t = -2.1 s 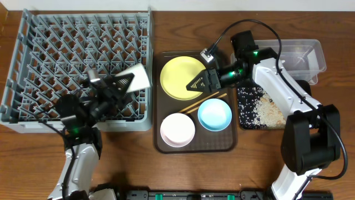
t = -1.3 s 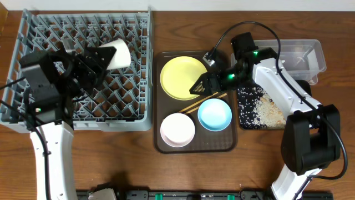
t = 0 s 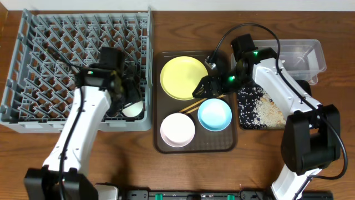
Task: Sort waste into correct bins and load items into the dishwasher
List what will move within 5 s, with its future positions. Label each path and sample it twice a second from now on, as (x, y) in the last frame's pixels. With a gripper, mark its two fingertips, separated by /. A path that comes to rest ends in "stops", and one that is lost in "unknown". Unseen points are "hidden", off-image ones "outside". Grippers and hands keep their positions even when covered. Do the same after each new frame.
robot's left gripper: (119, 103)/(137, 96) (116, 104)/(134, 98) (115, 105)/(137, 98) (115, 101)/(137, 94) (141, 82)/(166, 80) (159, 86)/(177, 82) (168, 89)/(179, 85) (169, 93)/(179, 89) (172, 94)/(181, 91) (178, 91)/(192, 92) (193, 103)/(207, 104)
robot's right gripper: (193, 95)/(208, 93) (193, 96)/(208, 94) (193, 96)/(208, 93) (194, 94)/(208, 91) (241, 55)/(268, 56) (250, 59)/(278, 62) stops

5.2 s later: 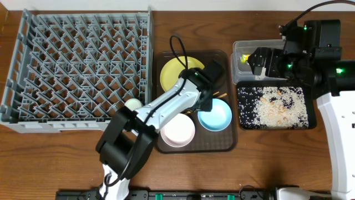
light blue bowl: (215, 114) (215, 114) (215, 114) (216, 105) (196, 72) (146, 28) (125, 14) (123, 20) (123, 24) (129, 30) (134, 34)
robot's left gripper: (192, 106)/(205, 107) (197, 106)/(206, 107) (200, 111)/(206, 111) (203, 110)/(204, 111) (170, 64)/(171, 64) (123, 22)/(124, 22) (124, 18)/(125, 18) (110, 19)/(111, 19) (114, 26)/(114, 26) (131, 27)/(138, 31) (137, 29)/(146, 34)

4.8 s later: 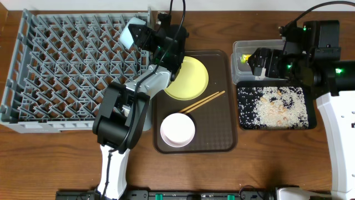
light blue bowl: (133, 33) (136, 34) (136, 32) (138, 34) (138, 35) (139, 36) (140, 37) (140, 37) (139, 36) (133, 32) (131, 33)
robot's left gripper: (131, 28)/(139, 32) (140, 35)/(151, 39) (125, 33)/(139, 35) (135, 39)/(151, 42) (125, 28)/(149, 26) (137, 46)/(159, 48) (156, 41)/(175, 49) (159, 41)/(177, 50) (153, 36)/(170, 44) (143, 35)/(161, 42) (140, 38)/(158, 45)

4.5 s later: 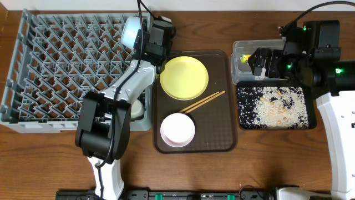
light blue bowl: (133, 32) (131, 33) (130, 34) (132, 39) (136, 46) stops
robot's left gripper: (143, 35)/(161, 42) (140, 38)/(158, 45) (135, 42)/(153, 49) (144, 38)/(163, 46) (152, 48)/(174, 56) (166, 97)/(187, 102) (172, 118)/(188, 121) (163, 124)/(180, 127) (161, 132)/(177, 134) (164, 133)/(179, 134) (169, 138)/(173, 138)

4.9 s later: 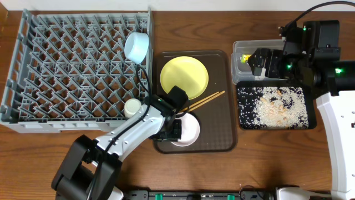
pale pink bowl: (183, 129) (172, 104) (161, 78) (115, 64) (113, 65) (121, 68) (128, 77) (130, 81) stops
robot's left gripper: (167, 138)/(174, 139) (172, 134)/(173, 134) (141, 75)/(142, 75) (102, 65)/(103, 65) (104, 67)/(105, 67) (118, 67)/(118, 67) (122, 74)/(129, 77) (127, 73)/(146, 80) (160, 58)/(182, 64) (167, 81)/(188, 80) (168, 91)/(188, 85)

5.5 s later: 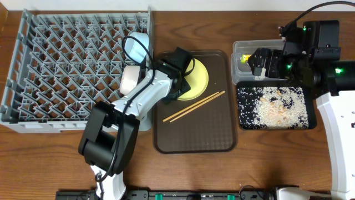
yellow plate: (184, 78) (184, 78) (187, 77) (190, 75) (188, 58) (159, 36) (106, 24) (103, 28) (99, 32) (95, 34) (94, 37)
wooden chopstick: (191, 106) (191, 106) (194, 123) (197, 139) (199, 146) stops
wooden chopstick: (197, 107) (197, 107) (197, 124) (197, 142) (196, 149) stops
robot's left gripper: (170, 96)/(183, 89) (170, 101)/(181, 94) (177, 99)/(179, 98) (175, 94)/(175, 93) (169, 59)/(170, 59) (138, 31)/(139, 31) (82, 25)/(83, 25) (76, 24)/(77, 24) (82, 28)/(83, 28) (76, 20)/(77, 21) (77, 26)/(82, 28)

